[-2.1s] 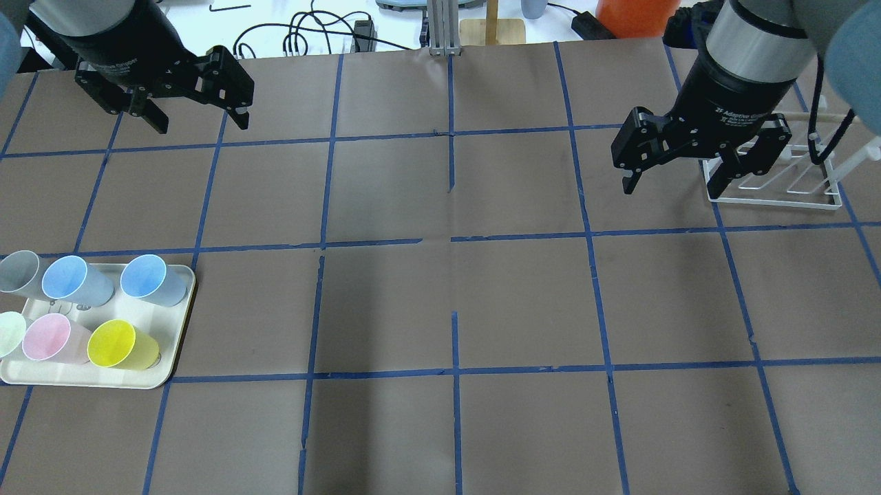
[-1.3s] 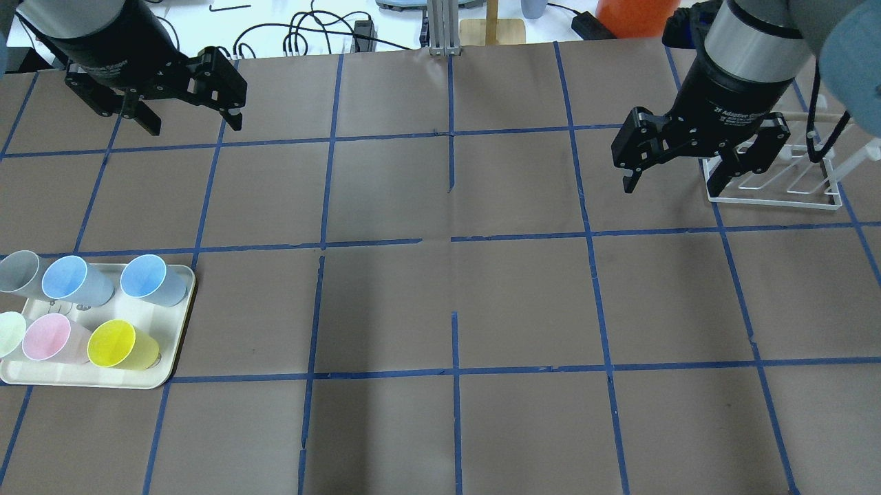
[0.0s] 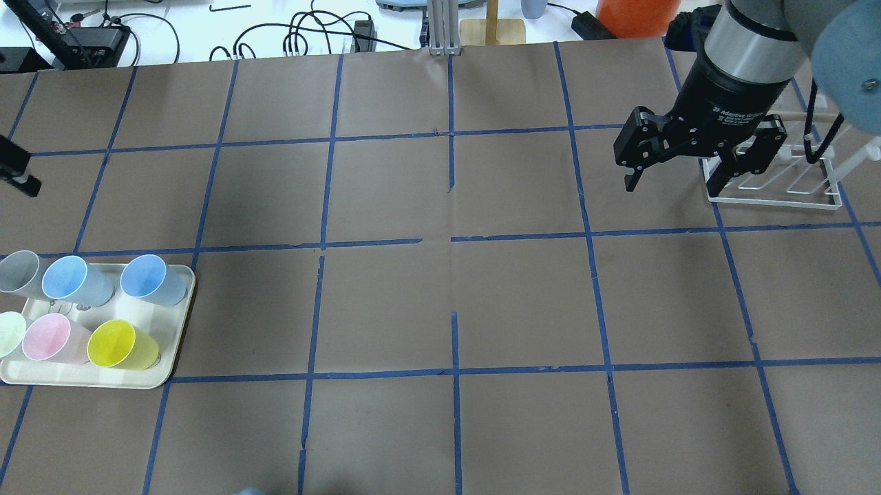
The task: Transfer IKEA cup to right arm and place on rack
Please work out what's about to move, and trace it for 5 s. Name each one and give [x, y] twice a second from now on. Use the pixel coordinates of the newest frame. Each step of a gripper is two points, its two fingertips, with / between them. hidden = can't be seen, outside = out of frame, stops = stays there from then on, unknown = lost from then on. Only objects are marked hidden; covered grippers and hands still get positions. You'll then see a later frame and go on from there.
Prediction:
white plastic cup: [14, 337] [14, 337] [14, 337] [14, 337] [14, 337] [13, 337] [8, 335] [5, 329] [2, 291] [28, 196] [110, 88]
robot's left gripper: outside/[37, 190] outside outside outside outside outside/[2, 337] outside outside outside outside [89, 96]/[89, 95]
robot's right gripper: [633, 185]/[709, 190] [633, 187]/[709, 193] [642, 185]/[720, 188] [644, 186]/[722, 188] [646, 175]/[724, 177] [634, 171]/[711, 175] [629, 174]/[706, 180] [621, 175]/[698, 183] [577, 166]/[646, 187] [523, 121]/[580, 172] [484, 76]/[520, 156]

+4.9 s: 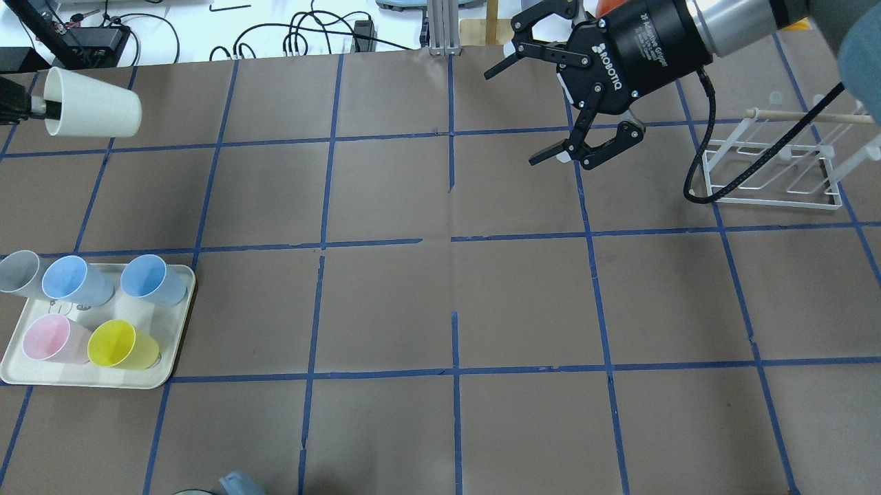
white plastic cup: [91, 104] [193, 16] [255, 10] [323, 20] [366, 28] [379, 33] stops
robot's left gripper: [69, 113]/[69, 112] [176, 24]/[176, 22] [243, 13]/[243, 11] [322, 41]/[321, 38] [354, 60]/[353, 58] [367, 53]/[366, 51] [369, 60]/[369, 58] stops
robot's right gripper: [489, 82]/[529, 158] [459, 38]/[480, 129] outside/[459, 95] outside/[458, 82] outside/[455, 72] outside/[447, 63] outside/[430, 68] outside/[418, 72] outside/[427, 66] outside/[422, 72] outside/[417, 77]

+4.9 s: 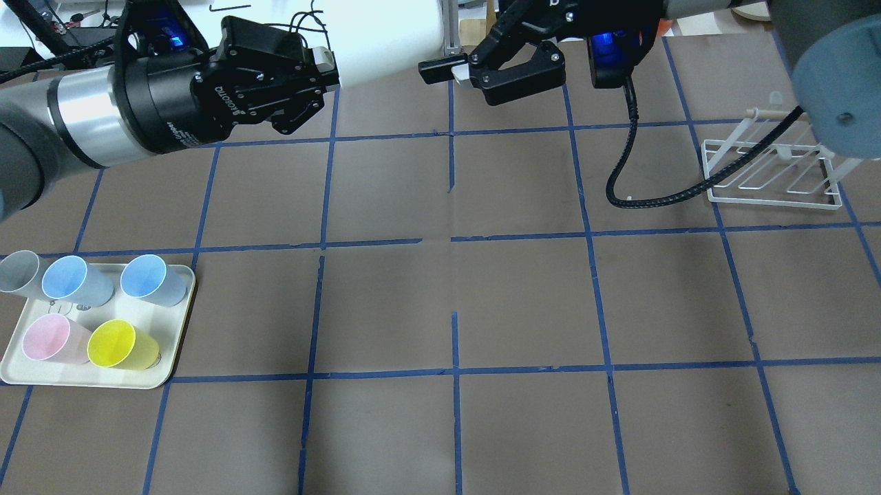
white plastic cup: [384, 37] [384, 36] [381, 36] [382, 35] [386, 33] [401, 24] [432, 16] [471, 30] [509, 73] [571, 113] [633, 120]
robot's left gripper: [369, 60]/[369, 58] [369, 60]/[369, 57] [370, 61]/[368, 54] [367, 82]/[354, 32] [361, 88]/[341, 22] [349, 103]/[335, 38] [295, 143]/[307, 90] [197, 183]/[244, 159] [177, 180]/[244, 178] [180, 155]/[254, 147] [193, 135]/[266, 122]
robot's right gripper: outside/[418, 76] outside/[410, 76] outside/[401, 66] outside/[402, 65] outside/[404, 64] outside/[416, 54] outside/[451, 37] outside/[487, 59] [525, 42]/[534, 100] [576, 77]/[603, 124] [626, 93]/[668, 120]

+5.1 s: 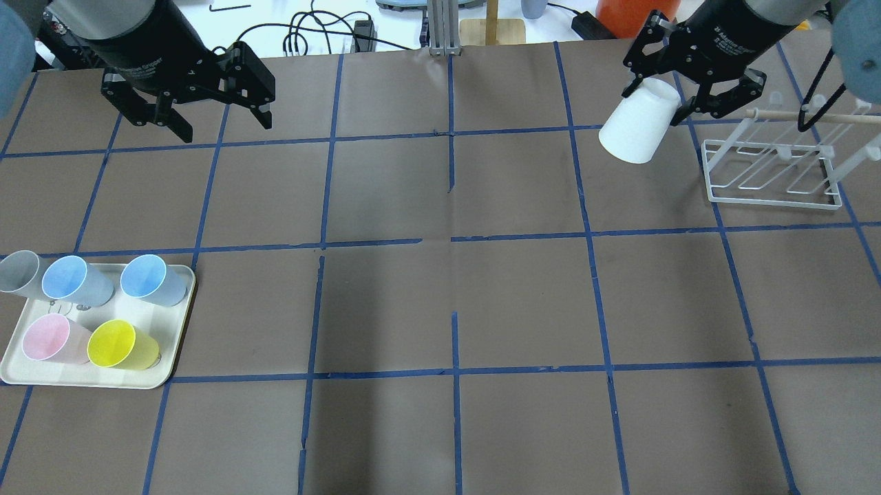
white plastic cup: [640, 121] [696, 82] [752, 67] [783, 57] [791, 53] [793, 62] [791, 70] [786, 75] [781, 81] [775, 87] [769, 93]
robot's left gripper: [193, 135]/[266, 122] [191, 136]/[264, 123] [190, 127]/[263, 115] [184, 130]/[258, 117] [189, 139]/[262, 127] [180, 139]/[254, 131] [163, 125]/[237, 115] [168, 127]/[241, 117] stops
robot's right gripper: [631, 90]/[674, 115] [689, 51]/[735, 66] [752, 39]/[798, 48] [782, 33]/[828, 39] [789, 22]/[832, 27] [794, 34]/[836, 40] [792, 43]/[833, 48] [786, 48]/[826, 53] [781, 53]/[821, 58] [774, 57]/[813, 63] [766, 69]/[804, 75]

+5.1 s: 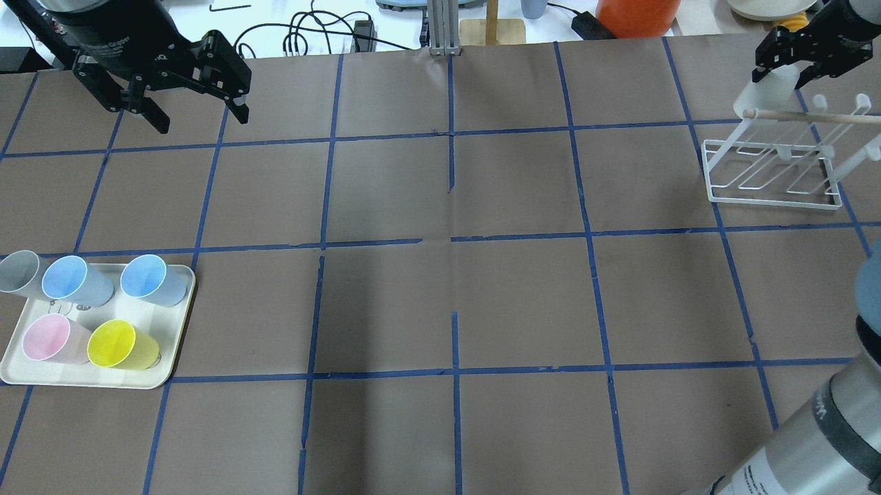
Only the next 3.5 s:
white plastic cup: [768, 94] [767, 102] [766, 111] [765, 113] [765, 113] [765, 113] hidden hidden
robot's left gripper: [170, 128]/[242, 118] [169, 127]/[242, 117] [168, 126]/[241, 116] [165, 123]/[238, 114] [157, 117]/[232, 108] [145, 114]/[222, 110] [149, 135]/[225, 131] [147, 144]/[224, 140]
robot's right gripper: [766, 69]/[804, 75] [761, 70]/[814, 78] [773, 57]/[829, 66] [795, 40]/[862, 50] [758, 75]/[834, 83] [688, 132]/[770, 132] [639, 187]/[719, 185] [641, 203]/[724, 202]

